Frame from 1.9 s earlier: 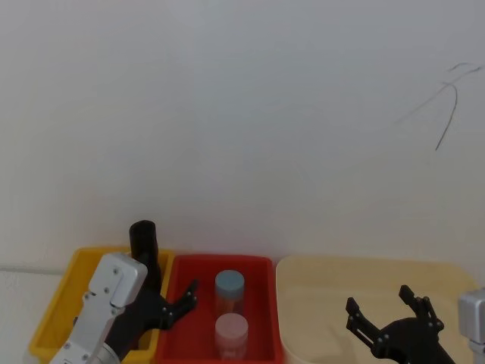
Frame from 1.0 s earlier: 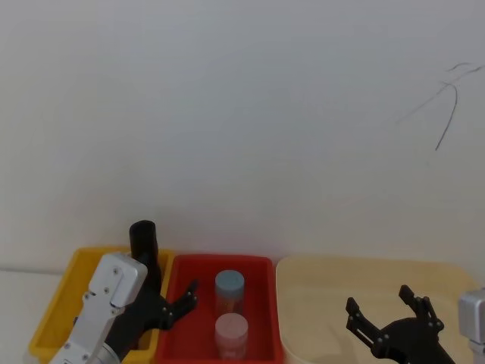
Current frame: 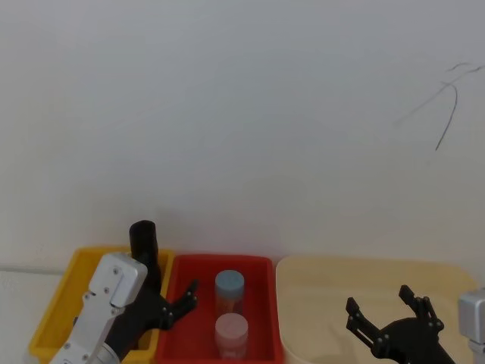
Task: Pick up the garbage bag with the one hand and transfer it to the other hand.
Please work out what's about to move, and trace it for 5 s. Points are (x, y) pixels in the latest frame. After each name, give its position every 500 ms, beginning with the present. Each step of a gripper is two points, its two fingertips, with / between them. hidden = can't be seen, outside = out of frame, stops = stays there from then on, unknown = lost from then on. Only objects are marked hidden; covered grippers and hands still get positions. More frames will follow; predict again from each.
robot's left gripper: (148, 257)/(194, 283) (148, 257)/(194, 283) (143, 261)/(189, 289) (111, 271)/(157, 298) (84, 276)/(131, 300) (75, 278)/(122, 300) (73, 279)/(120, 301) (77, 281)/(123, 301) (95, 278)/(139, 299) (91, 274)/(135, 293) (101, 272)/(144, 290)

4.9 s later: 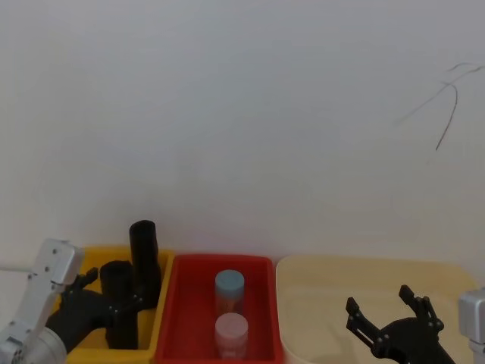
black garbage bag roll: (120, 306) (119, 305) (119, 305) (119, 304) (119, 298) (125, 272) (131, 246) (153, 246) (180, 253) (203, 263) (225, 274)
robot's left gripper: (97, 271)/(141, 290) (108, 273)/(151, 291) (107, 271)/(149, 287) (114, 272)/(142, 283) (117, 273)/(139, 281) (126, 250)/(146, 259) (129, 209)/(149, 218) (145, 200)/(163, 209) (183, 213)/(199, 224) (216, 227)/(230, 241) (237, 234)/(251, 249)
robot's right gripper: (349, 300)/(400, 287) (349, 300)/(400, 287) (349, 300)/(400, 287) (349, 301)/(400, 287) (349, 300)/(400, 287) (340, 294)/(388, 277) (320, 294)/(363, 269) (296, 314)/(332, 277) (282, 330)/(315, 287) (275, 329)/(308, 289) (264, 334)/(297, 296)

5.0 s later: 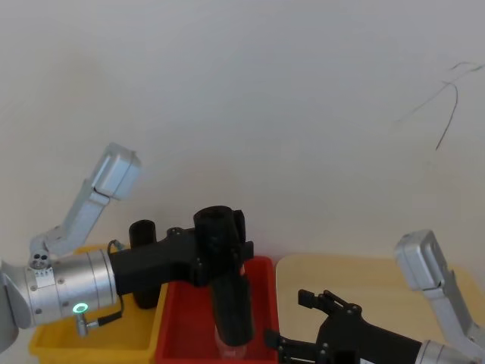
black garbage bag roll: (225, 274) (235, 276) (241, 280) (244, 286) (245, 291) (244, 291) (243, 291) (253, 281) (277, 271) (306, 264) (327, 260)
robot's left gripper: (237, 234)/(251, 249) (248, 235)/(262, 250) (252, 238)/(266, 252) (257, 244)/(272, 258) (261, 248)/(275, 263) (262, 250)/(276, 264) (262, 250)/(278, 266) (256, 245)/(284, 273) (247, 239)/(277, 266) (226, 233)/(255, 256) (201, 230)/(233, 250)
robot's right gripper: (264, 334)/(297, 296) (251, 333)/(285, 296) (230, 333)/(264, 296) (210, 332)/(243, 294) (198, 327)/(231, 291) (200, 317)/(220, 295) (202, 314)/(220, 295) (213, 303)/(231, 284) (237, 291)/(256, 274) (268, 282)/(287, 266) (294, 279)/(313, 265)

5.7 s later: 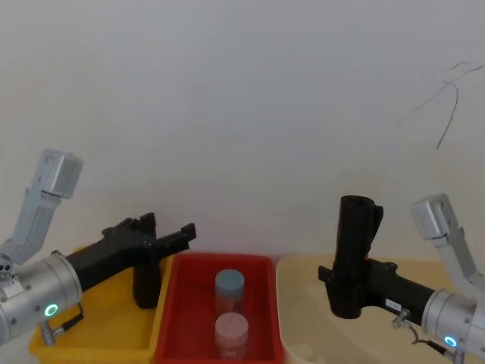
black garbage bag roll: (353, 256) (353, 275) (321, 321) (331, 321) stops
robot's left gripper: (154, 218)/(193, 231) (127, 216)/(170, 225) (117, 217)/(161, 225) (114, 217)/(159, 224) stops
robot's right gripper: (320, 270)/(338, 258) (332, 276)/(354, 263) (331, 281)/(365, 263) (315, 285)/(348, 264) (269, 294)/(301, 269) (253, 306)/(284, 279) (238, 323)/(268, 293) (227, 330)/(256, 297) (222, 334)/(249, 299) (213, 341)/(239, 305) (212, 346)/(237, 309)

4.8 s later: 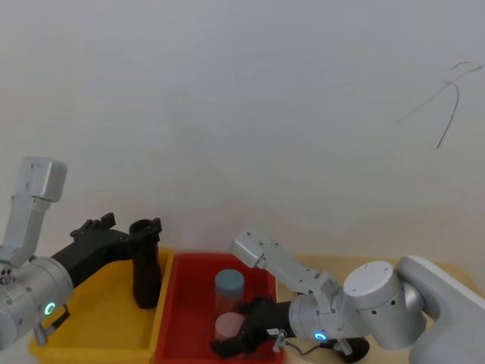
pink-lidded clear jar: (231, 336) (231, 330) (231, 324) (231, 318) (260, 279) (293, 254) (336, 277) (368, 295) (392, 317) stops
robot's left gripper: (113, 217)/(158, 224) (113, 217)/(158, 224) (113, 217)/(158, 224) (113, 217)/(158, 224) (113, 217)/(158, 224) (113, 217)/(158, 224) (113, 217)/(158, 224) (113, 217)/(158, 224) (113, 217)/(158, 224) (128, 221)/(171, 231) (160, 235)/(199, 250)
robot's right gripper: (212, 345)/(237, 309) (214, 343)/(234, 313) (215, 340)/(232, 316) (216, 317)/(235, 293) (235, 260)/(256, 238) (282, 247)/(305, 227) (324, 271)/(349, 253) (352, 283)/(377, 268) (356, 291)/(392, 269) (350, 281)/(387, 259) (331, 265)/(371, 244)

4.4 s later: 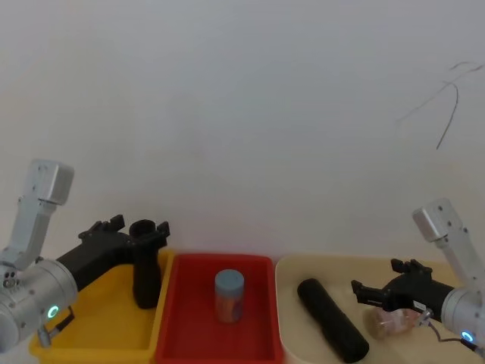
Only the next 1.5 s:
robot's left gripper: (123, 220)/(167, 229) (156, 232)/(195, 247) (172, 245)/(210, 262) (177, 249)/(214, 267)
robot's right gripper: (352, 284)/(389, 262) (336, 268)/(376, 247) (315, 258)/(358, 236) (311, 254)/(356, 232)

